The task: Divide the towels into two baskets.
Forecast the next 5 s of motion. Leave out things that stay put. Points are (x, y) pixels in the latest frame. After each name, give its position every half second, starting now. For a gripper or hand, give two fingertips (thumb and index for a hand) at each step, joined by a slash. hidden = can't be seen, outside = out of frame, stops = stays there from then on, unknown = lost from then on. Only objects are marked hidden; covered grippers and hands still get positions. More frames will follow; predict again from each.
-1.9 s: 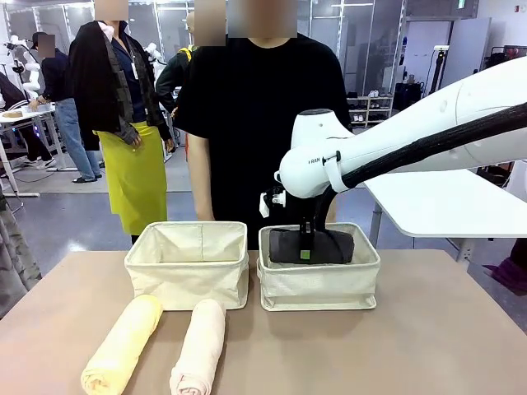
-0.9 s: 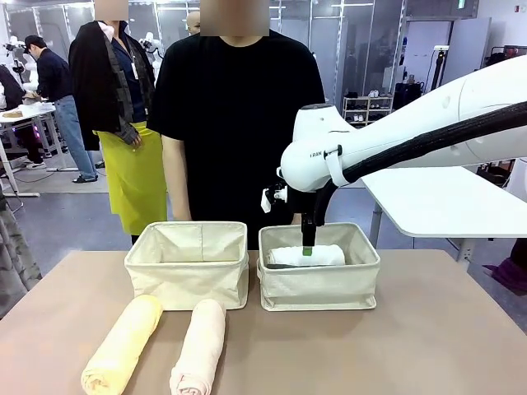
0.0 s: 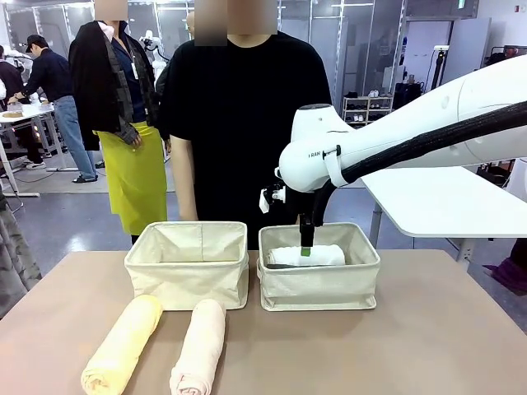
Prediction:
hand on the left: (199, 239)/(194, 251) (201, 239)/(195, 251) (201, 239)/(195, 251) (201, 239)/(195, 251) (202, 239)/(196, 251) (199, 212)/(194, 223) (197, 190)/(192, 205) (205, 209)/(197, 234) (202, 207)/(193, 232) (196, 206)/(188, 230) (189, 206)/(184, 230)
hand on the right: (295, 239)/(300, 252) (296, 239)/(301, 252) (296, 239)/(301, 252) (296, 239)/(301, 252) (296, 240)/(301, 253) (304, 242)/(309, 254) (321, 241)/(326, 253) (332, 238)/(337, 251) (331, 240)/(336, 252) (321, 240)/(326, 253) (302, 239)/(307, 251)
robot's left gripper: outside outside outside outside outside outside outside outside outside outside (50, 199)/(24, 208)
robot's right gripper: (305, 234)/(305, 254) (331, 215)/(326, 233) (378, 223)/(369, 220) (453, 247)/(448, 226) (519, 283)/(521, 251) (520, 294)/outside stops

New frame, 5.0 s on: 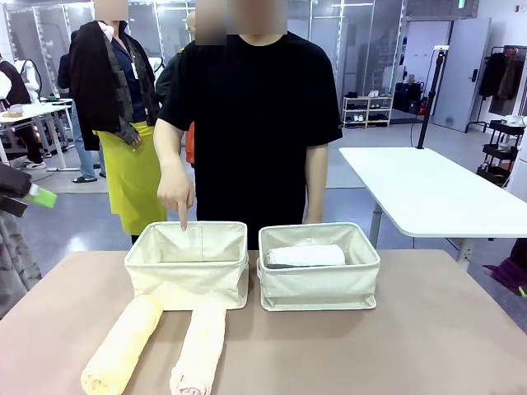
hand on the left: (189, 206)/(184, 230) (189, 208)/(184, 233) (190, 209)/(185, 235) (193, 210)/(188, 236) (195, 211)/(191, 236) stops
robot's left gripper: (50, 199)/(24, 208) (91, 223)/(61, 216) (114, 231)/(82, 224) (110, 229)/(79, 222) (112, 262)/(81, 254) (107, 295)/(74, 285) (125, 316)/(91, 307) (136, 337)/(101, 329) (141, 349)/(106, 342) (148, 354)/(114, 346) (149, 353)/(119, 346)

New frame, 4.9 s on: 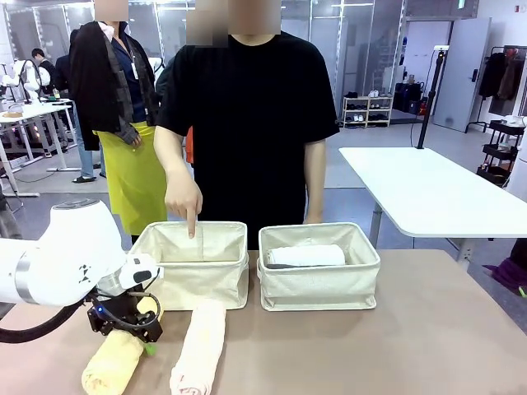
yellow rolled towel: (123, 346) (123, 345) (124, 340) (98, 329) (93, 316) (110, 304) (128, 299) (164, 257) (171, 236) (182, 232) (192, 227)
hand on the left: (197, 212)/(192, 238) (198, 212)/(193, 238) (198, 212)/(194, 238) (199, 212)/(194, 238) (199, 213)/(194, 238) (199, 213)/(194, 239) (199, 213)/(195, 239) (200, 211)/(195, 236) (201, 207)/(195, 230) (204, 214)/(196, 222) (198, 231)/(192, 243)
robot's left gripper: (150, 353)/(117, 345) (143, 353)/(126, 349) (143, 343)/(129, 339) (114, 341)/(102, 333) (115, 328)/(115, 315) (115, 330)/(115, 317) (144, 318)/(145, 305) (177, 270)/(180, 260) (179, 252)/(183, 244) (190, 245)/(193, 237) (197, 242)/(200, 234)

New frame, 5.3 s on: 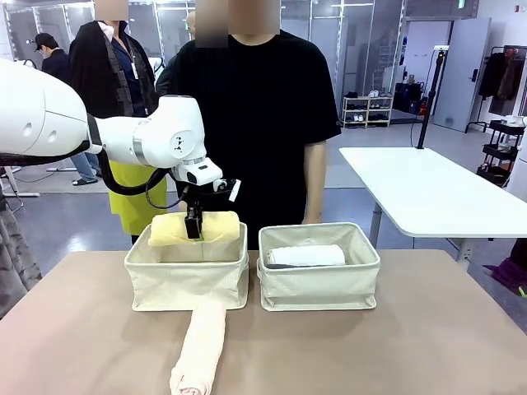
yellow rolled towel: (194, 228) (196, 242) (198, 256) (200, 267) stops
robot's left gripper: (199, 242)/(202, 234) (198, 245)/(201, 237) (191, 257)/(199, 239) (192, 252)/(201, 233) (189, 252)/(198, 233) (191, 254)/(199, 235) (191, 254)/(199, 234) (182, 238)/(186, 220) (162, 211)/(160, 200) (94, 220)/(97, 221) (59, 234)/(72, 247)

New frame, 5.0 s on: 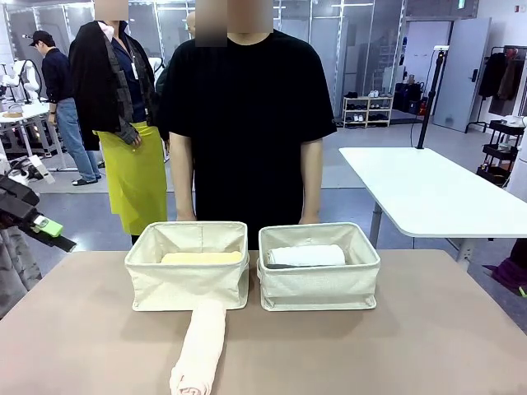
hand on the left: (198, 239)/(192, 251) (198, 239)/(192, 251) (198, 239)/(193, 251) (203, 238)/(197, 250) (214, 234)/(208, 247) (217, 231)/(210, 244) (217, 230)/(210, 243) (216, 230)/(208, 244) (201, 232)/(194, 245) stops
hand on the right: (298, 235)/(303, 247) (299, 235)/(304, 247) (289, 224)/(295, 232) (310, 208)/(319, 224) (319, 216)/(329, 232) (320, 212)/(329, 229) (323, 209)/(331, 227) (321, 206)/(332, 223) (318, 206)/(330, 224) (312, 204)/(324, 223) (307, 205)/(319, 223)
robot's left gripper: (59, 234)/(72, 247) (65, 237)/(78, 249) (58, 233)/(71, 248) outside outside outside outside outside (40, 223)/(34, 250) (119, 264)/(95, 283) (158, 299)/(130, 311)

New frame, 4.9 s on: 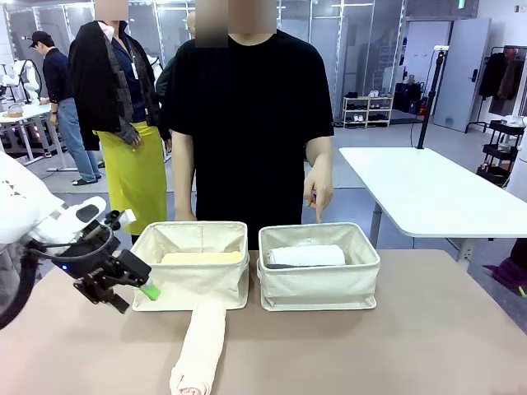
pale pink rolled towel: (199, 351) (199, 351) (199, 351) (199, 351) (199, 351) (202, 352) (203, 353) (203, 345) (208, 323) (210, 311) (235, 291)
robot's left gripper: (155, 297)/(126, 309) (152, 296)/(124, 307) (171, 307)/(142, 316) (211, 334)/(173, 337) (216, 342)/(173, 343) (218, 359)/(176, 358) (220, 365)/(190, 362) (214, 362)/(197, 359) (216, 336)/(199, 327) (215, 327)/(201, 316) (223, 317)/(210, 305)

